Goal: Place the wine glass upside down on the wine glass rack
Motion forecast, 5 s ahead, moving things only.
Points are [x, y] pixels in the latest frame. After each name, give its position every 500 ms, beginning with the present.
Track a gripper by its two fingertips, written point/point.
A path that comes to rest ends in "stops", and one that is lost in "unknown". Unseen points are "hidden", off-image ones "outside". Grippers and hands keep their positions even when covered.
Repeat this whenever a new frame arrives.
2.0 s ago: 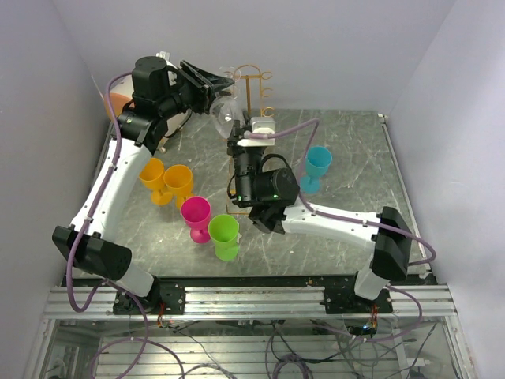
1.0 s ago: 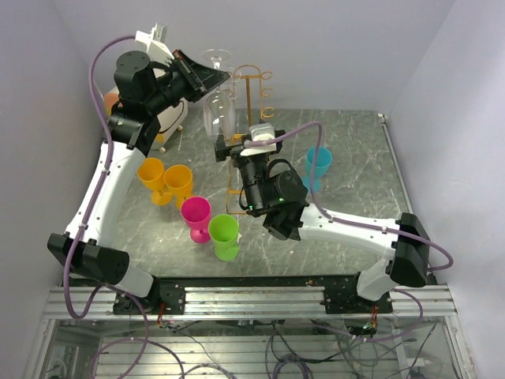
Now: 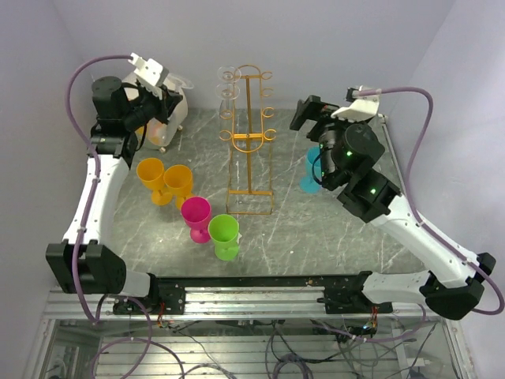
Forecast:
clear wine glass: [168, 114] [186, 120] [194, 127] [196, 127] [199, 128] [204, 129] [208, 129] [211, 128] [213, 126] [216, 127] [220, 128]
robot's left gripper: [180, 95]/[181, 96] [202, 103]/[202, 103] [208, 115]/[208, 115] [210, 114]/[210, 115] [212, 116]/[213, 117] [220, 120]/[220, 120] [222, 120]/[222, 120] [225, 120]/[225, 121] [227, 117]/[227, 117] [229, 120]/[229, 120] [233, 121]/[233, 122]
robot's right gripper: [299, 100]/[336, 108] [307, 117]/[341, 126] [322, 117]/[355, 129] [334, 142]/[352, 149] [327, 156]/[343, 162] [325, 158]/[341, 164] [325, 158]/[341, 164] [325, 160]/[340, 166] stops

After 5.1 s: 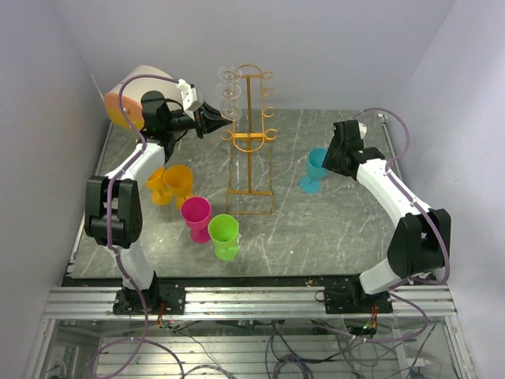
blue plastic wine glass: [316, 170] [319, 169] [331, 140] [344, 106] [310, 94] [263, 108] [227, 129] [202, 141] [198, 139] [196, 143] [201, 148]
robot's left gripper: [233, 121]/[233, 121] [231, 119]/[232, 123] [221, 113]/[230, 137] [180, 105]/[201, 125] [154, 104]/[183, 114] [182, 125]/[191, 109] [196, 118]/[198, 95] [189, 119]/[198, 103] [194, 132]/[206, 119] [198, 121]/[198, 121] [203, 123]/[204, 122]
robot's right gripper: [327, 165]/[334, 167] [333, 169]/[334, 169] [343, 156]/[344, 156] [364, 104]/[365, 104] [336, 86]/[338, 86] [299, 99]/[300, 98] [224, 142]/[226, 141] [213, 141]/[214, 140] [210, 142]/[211, 141] [207, 147]/[208, 146] [209, 149]/[211, 149]

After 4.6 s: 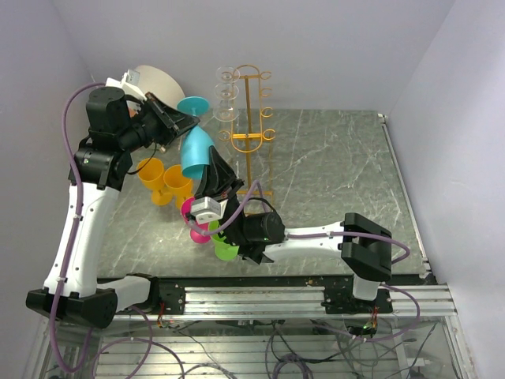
blue plastic wine glass: [196, 143] [202, 149] [207, 153] [212, 149] [197, 146] [189, 146] [201, 149] [203, 148] [206, 148] [209, 149] [211, 150]
robot's left gripper: [198, 120]/[198, 120] [204, 123]/[205, 122] [211, 128]/[212, 128] [205, 123]/[206, 123] [194, 124]/[195, 124] [194, 132]/[195, 133] [209, 136]/[209, 136] [212, 137]/[213, 138] [213, 138]/[214, 139] [217, 139]/[218, 140] [219, 140]/[220, 141]
robot's right gripper: [207, 147]/[208, 146] [210, 149]/[211, 149] [209, 157]/[239, 144] [228, 178]/[264, 155] [238, 192]/[271, 165] [266, 180]/[302, 159] [275, 180]/[312, 162] [278, 181]/[315, 164] [274, 184]/[310, 166] stops

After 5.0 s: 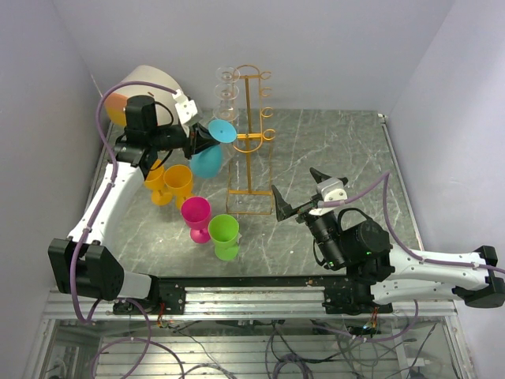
blue plastic wine glass: [211, 150] [230, 153] [227, 153] stops
robot's left gripper: [220, 140]/[220, 141] [219, 133]/[225, 151] [208, 136]/[219, 160] [149, 128]/[179, 148] [81, 165]/[124, 171] [102, 180]/[139, 188] [130, 180]/[159, 188] [130, 156]/[154, 159] [134, 154]/[151, 156] [135, 160]/[146, 161] [143, 170]/[143, 170]
robot's right gripper: [273, 184]/[309, 167] [273, 184]/[309, 167] [275, 184]/[311, 168] [277, 196]/[309, 182] [244, 235]/[271, 217] [230, 240]/[256, 222] [237, 222]/[265, 210] [250, 213]/[278, 205] [262, 208]/[291, 200] [265, 208]/[293, 199] [275, 205]/[303, 197]

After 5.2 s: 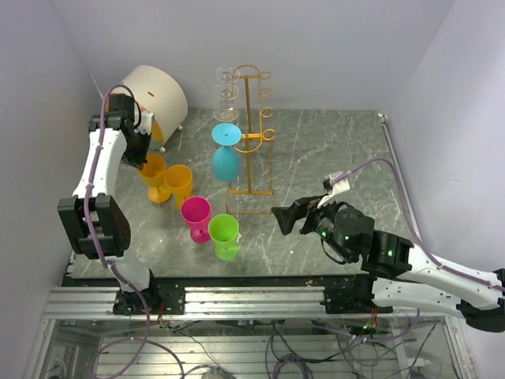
orange plastic wine glass: [154, 176] [112, 112] [147, 120] [160, 145] [168, 154] [171, 156] [170, 155] [172, 144] [214, 109] [319, 83] [321, 96]
robot's left gripper: [142, 167]/[142, 167] [90, 107]/[90, 107] [122, 124]/[122, 124] [133, 159]/[133, 159] [142, 165]/[142, 165] [145, 166]/[145, 166] [144, 165]/[144, 165] [122, 156]/[156, 172] [81, 148]/[131, 165] [107, 143]/[143, 153] [119, 150]/[151, 156]
robot's right gripper: [274, 207]/[300, 198] [235, 206]/[247, 179] [213, 172]/[209, 159] [186, 150]/[183, 148] [187, 135]/[182, 133] [180, 132]/[177, 131] [178, 129]/[178, 128] [175, 120]/[175, 120] [232, 64]/[233, 64] [339, 58]/[341, 58] [324, 77]/[325, 76]

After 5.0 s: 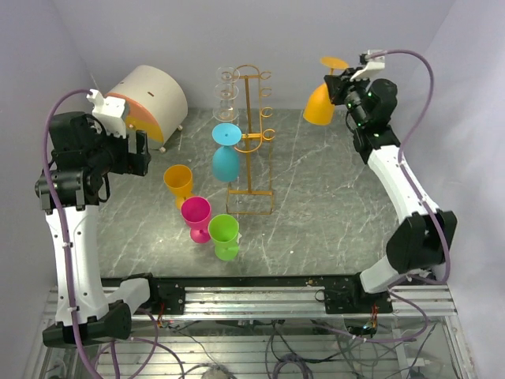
orange plastic wine glass: [323, 96] [287, 93] [280, 89] [270, 92] [266, 92] stops
orange plastic wine glass: [180, 186] [180, 186] [180, 186] [180, 186] [180, 186] [180, 186] [180, 186] [180, 185] [175, 170] [153, 112] [170, 121]
robot's left gripper: [117, 149]/[149, 156] [127, 157]/[157, 165] [126, 159]/[156, 166] [130, 159]/[157, 163] [144, 162]/[166, 166] [159, 151]/[178, 156] [161, 159]/[179, 165] [164, 169]/[173, 172] [168, 172]/[168, 172] [125, 105]/[125, 105] [145, 128]/[145, 128]
robot's right gripper: [328, 76]/[329, 76] [281, 81]/[282, 80] [274, 79]/[274, 77] [263, 82]/[264, 81] [260, 103]/[277, 83] [292, 119]/[317, 104] [320, 148]/[345, 157] [322, 167]/[344, 181] [320, 169]/[341, 179] [301, 120]/[306, 124] [251, 102]/[250, 107]

